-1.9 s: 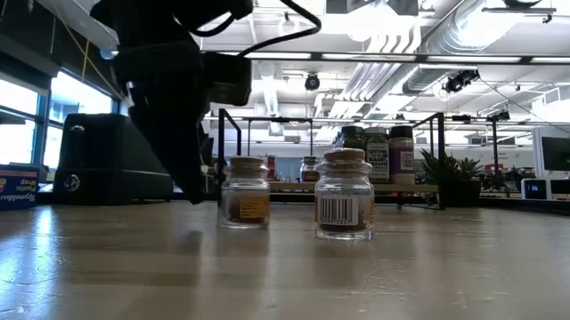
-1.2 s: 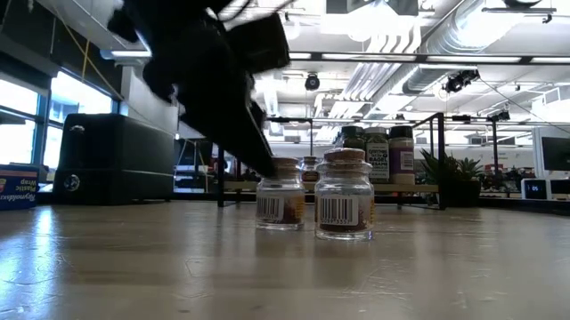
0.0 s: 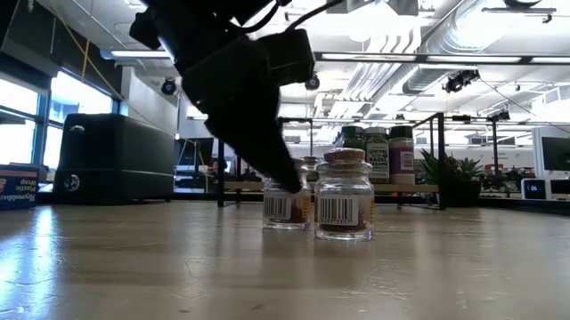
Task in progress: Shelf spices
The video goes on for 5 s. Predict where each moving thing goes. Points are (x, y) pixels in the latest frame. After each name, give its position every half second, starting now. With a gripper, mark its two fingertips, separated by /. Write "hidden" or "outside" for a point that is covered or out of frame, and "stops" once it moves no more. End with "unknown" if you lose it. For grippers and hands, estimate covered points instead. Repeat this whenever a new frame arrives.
small corked glass spice jar: (287, 194) (289, 189) (287, 165) (309, 144) (314, 159) (317, 168) (316, 168) stops
robot's left gripper: (296, 194)/(297, 192) (295, 194)/(302, 188) (285, 151)/(296, 150) (307, 146)/(320, 143) (304, 153)/(319, 149) (301, 147)/(318, 144) (317, 149)/(323, 147) (317, 152)/(317, 152) (303, 105)/(303, 105) (297, 110)/(302, 96) (358, 72)/(372, 29)

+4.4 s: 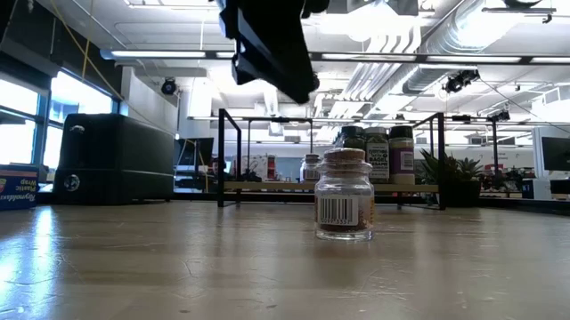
small corked glass spice jar: (344, 195) (344, 195) (344, 195) (337, 193) (319, 191) (302, 188) (313, 198) (322, 198) (318, 198) (308, 198) (313, 160)
robot's left gripper: (304, 103)/(308, 95) (340, 79)/(348, 39) (360, 134)/(376, 119) (349, 186)/(364, 182) (333, 173)/(340, 170) (311, 130)/(317, 128) (309, 141)/(312, 139) (299, 171)/(333, 156) (296, 198)/(332, 184) (293, 216)/(328, 205) (306, 172)/(328, 164)

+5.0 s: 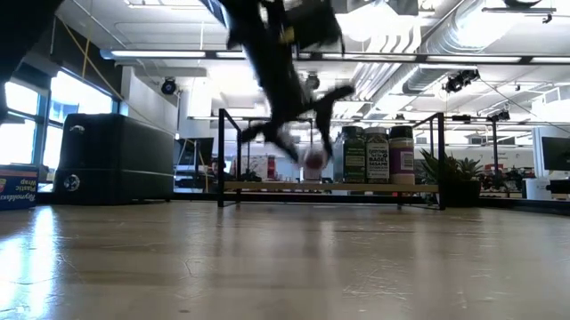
small corked glass spice jar: (313, 160) (322, 110) (390, 154) (383, 172) (376, 189) (372, 193) (368, 194) (350, 180) (333, 166) (315, 152) (313, 166)
robot's left gripper: (306, 172)/(328, 164) (329, 116)/(344, 113) (392, 154)/(415, 153) (412, 200)/(442, 204) (368, 190)/(399, 196) (204, 142)/(210, 144) (66, 140)/(68, 114) (44, 140)/(45, 110) (53, 139)/(55, 110) stops
robot's right gripper: outside outside outside outside/(392, 9) outside/(397, 14) outside/(375, 21) (382, 140)/(350, 155) (366, 194)/(348, 194) (296, 112)/(296, 116) (311, 151)/(312, 151) (308, 163)/(312, 162)

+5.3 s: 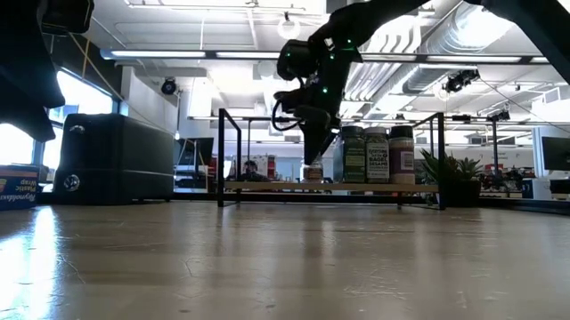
robot's left gripper: (51, 139)/(58, 109) (52, 139)/(59, 108) (140, 79)/(156, 46) (154, 51)/(152, 30) (128, 75)/(124, 58) (124, 112)/(120, 97) (124, 104)/(118, 88) (141, 54)/(134, 43) (80, 32)/(44, 19) stops
robot's right gripper: (307, 163)/(312, 162) (309, 139)/(316, 140) (329, 25)/(332, 39) outside outside outside outside/(416, 1) outside/(417, 1) outside outside (397, 38)/(392, 61)

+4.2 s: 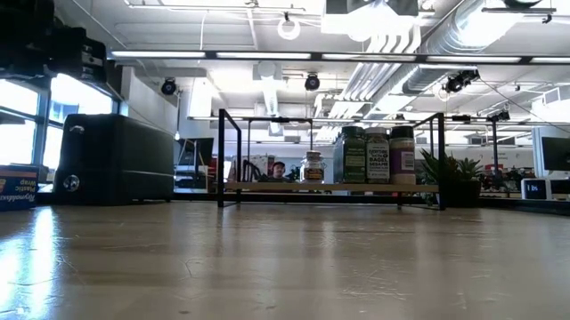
robot's left gripper: (81, 33)/(46, 21) (82, 33)/(46, 21) (82, 34)/(47, 21) (86, 39)/(52, 27) (92, 43)/(61, 33) (93, 45)/(62, 34) (93, 44)/(62, 34) (102, 45)/(74, 35) (145, 77)/(134, 70) stops
robot's right gripper: outside outside (420, 13)/(413, 48) outside/(437, 15) outside/(447, 26) (452, 67)/(439, 91) (453, 73)/(438, 88) stops

